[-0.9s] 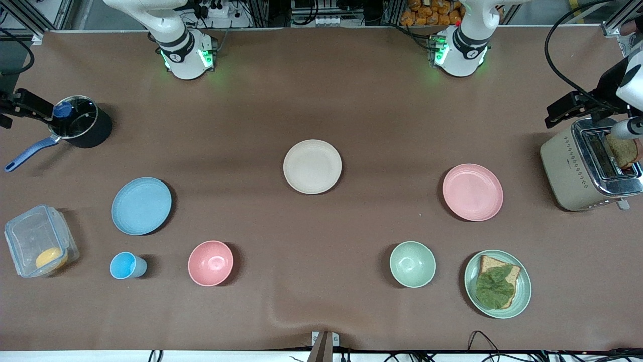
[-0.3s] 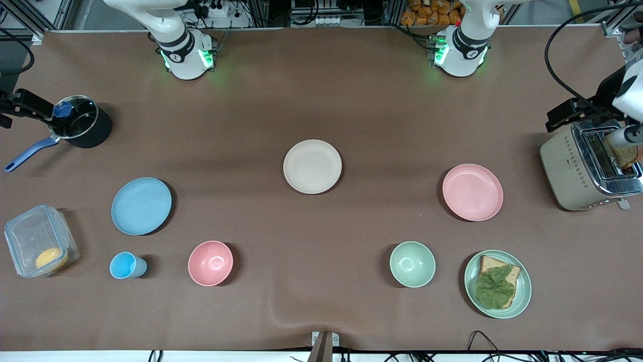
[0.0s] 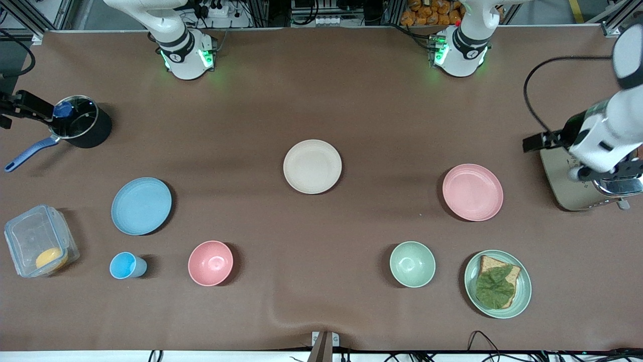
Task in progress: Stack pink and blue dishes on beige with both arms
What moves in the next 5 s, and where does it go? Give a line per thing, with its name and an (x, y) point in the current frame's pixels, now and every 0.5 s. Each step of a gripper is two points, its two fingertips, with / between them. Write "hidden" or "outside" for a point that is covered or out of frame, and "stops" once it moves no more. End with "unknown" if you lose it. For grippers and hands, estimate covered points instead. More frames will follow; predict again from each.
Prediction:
pink plate: (472, 192) (472, 192) (472, 192) (472, 192) (472, 192) (471, 198) (464, 196) (432, 185) (374, 168) (323, 157) (314, 158)
blue plate: (142, 206) (142, 206) (142, 206) (142, 206) (142, 206) (142, 206) (143, 206) (144, 206) (148, 199) (165, 190) (192, 187)
robot's left gripper: (527, 148)/(564, 143) (508, 180)/(539, 175) (495, 190)/(521, 185) (488, 194)/(511, 189) (491, 194)/(504, 191) (497, 193)/(498, 193) (498, 194)/(499, 193) (465, 182)/(466, 182) (402, 165)/(403, 165) (351, 153)/(352, 153) (339, 153)/(341, 153)
robot's right gripper: (12, 125)/(56, 124) (36, 130)/(75, 131) (64, 183)/(95, 187) (96, 203)/(122, 206) (103, 199)/(126, 201) (110, 199)/(129, 201) (119, 200)/(121, 200) (116, 202)/(117, 202) (116, 193)/(117, 193) (137, 183)/(138, 183) (170, 180)/(171, 180)

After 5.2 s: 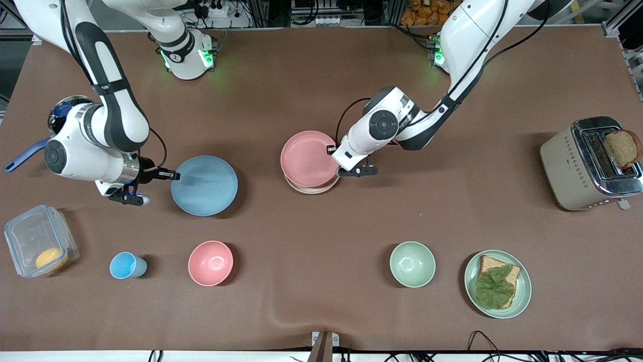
blue plate: (204, 185) (209, 185) (240, 172) (276, 162) (306, 160) (313, 163) stops
robot's left gripper: (337, 155)/(338, 155) (339, 163)/(341, 162) (332, 164)/(343, 163) (359, 177)/(387, 172) (446, 169)/(481, 165) (498, 157)/(538, 159) (522, 140)/(564, 139) (529, 133)/(572, 132) (533, 128)/(576, 126) (533, 123)/(576, 121) (535, 118)/(578, 116)
robot's right gripper: (177, 176)/(178, 176) (182, 174)/(183, 175) (212, 158)/(213, 159) (249, 146)/(250, 146) (284, 141)/(285, 142) (290, 145)/(292, 145) (271, 143)/(288, 154) (177, 159)/(205, 167) (114, 164)/(143, 167) (74, 147)/(107, 148) (53, 128)/(89, 128)

